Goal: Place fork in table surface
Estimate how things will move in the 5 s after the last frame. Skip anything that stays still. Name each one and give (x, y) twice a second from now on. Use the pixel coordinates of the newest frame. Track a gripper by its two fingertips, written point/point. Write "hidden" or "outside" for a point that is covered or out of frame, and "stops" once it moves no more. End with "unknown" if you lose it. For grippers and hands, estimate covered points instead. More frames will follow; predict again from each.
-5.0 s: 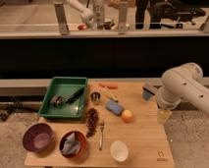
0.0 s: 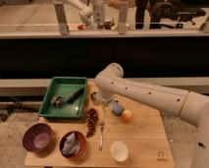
robot's right gripper: (107, 114)/(96, 96) (104, 113)/(92, 95) (102, 112)/(89, 95) (103, 112)/(90, 95) (103, 110)/(92, 96) (105, 110)/(92, 94) (102, 108)/(89, 94) (100, 107)/(86, 93) (97, 105)/(82, 93) (96, 107)/(81, 94) (101, 114)/(83, 103)

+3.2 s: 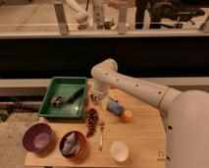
robot's right gripper: (103, 108)/(89, 93) (99, 106)/(84, 93) (95, 104)/(80, 92) (99, 110)/(82, 98) (102, 116)/(84, 106) (108, 121)/(86, 115) (111, 126)/(89, 122) (113, 130)/(93, 127) (109, 130)/(95, 128) (108, 132)/(94, 130) (108, 134)/(95, 132)

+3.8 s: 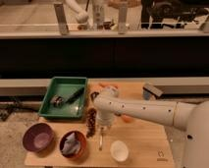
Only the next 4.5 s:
metal fork: (101, 135) (101, 135) (101, 135) (101, 135) (101, 135) (101, 135) (101, 136) (101, 135) (100, 133) (101, 130)
robot's right gripper: (109, 130)/(95, 128) (109, 131)/(95, 129) (108, 133)/(94, 131) (107, 134)/(95, 132) (106, 135)/(96, 133) (106, 135)/(96, 134) (103, 135)/(99, 134) (102, 134)/(100, 134) (101, 130)/(100, 130) (101, 127)/(100, 127)

